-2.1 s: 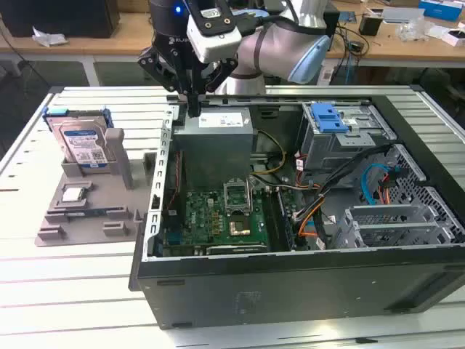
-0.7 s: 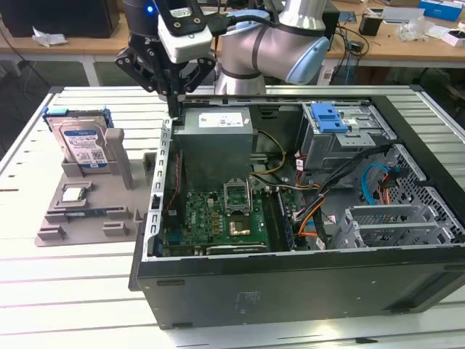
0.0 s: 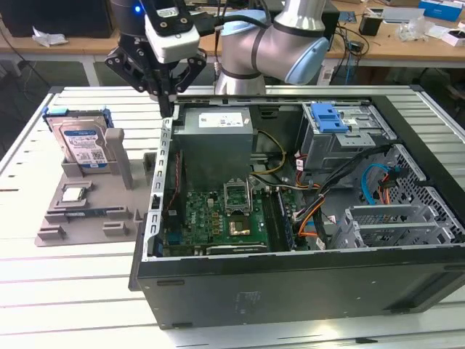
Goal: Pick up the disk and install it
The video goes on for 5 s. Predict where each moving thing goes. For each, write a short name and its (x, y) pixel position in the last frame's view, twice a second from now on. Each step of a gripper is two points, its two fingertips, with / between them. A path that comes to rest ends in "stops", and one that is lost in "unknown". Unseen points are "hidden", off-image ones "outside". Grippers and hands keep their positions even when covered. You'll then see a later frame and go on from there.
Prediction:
gripper: (175, 116)/(175, 116) (166, 116)/(165, 116) (160, 116)/(159, 116) (153, 116)/(153, 116) (147, 116)/(146, 116) (142, 116)/(142, 116) (137, 116)/(137, 116) (130, 116)/(130, 116) (125, 116)/(124, 116) (120, 116)/(120, 116) (117, 117)/(116, 116)

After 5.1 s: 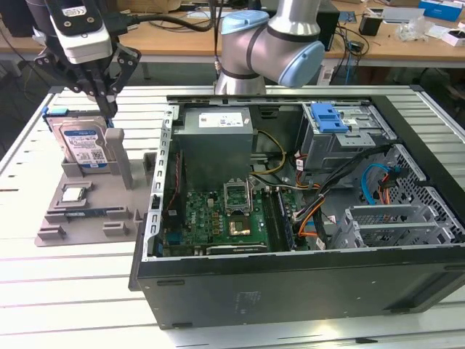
gripper: (116, 117)/(116, 117) (109, 117)/(109, 117) (99, 115)/(98, 115) (90, 114)/(90, 114) (77, 114)/(77, 114) (69, 113)/(68, 113) (62, 113)/(61, 113) (57, 113)/(56, 113) (51, 113)/(51, 113) (47, 113)/(47, 113) (45, 111)/(45, 111)

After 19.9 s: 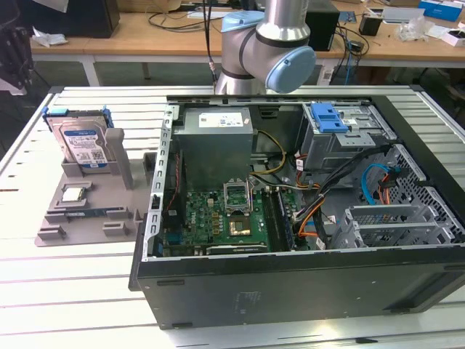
gripper: (33, 107)/(33, 108) (33, 108)/(33, 108) (33, 108)/(33, 108) (35, 101)/(31, 114) (35, 98)/(29, 115) (36, 98)/(29, 115) (38, 95)/(31, 112) (41, 92)/(34, 109) (44, 90)/(37, 107) (47, 89)/(40, 105) (49, 89)/(43, 104)

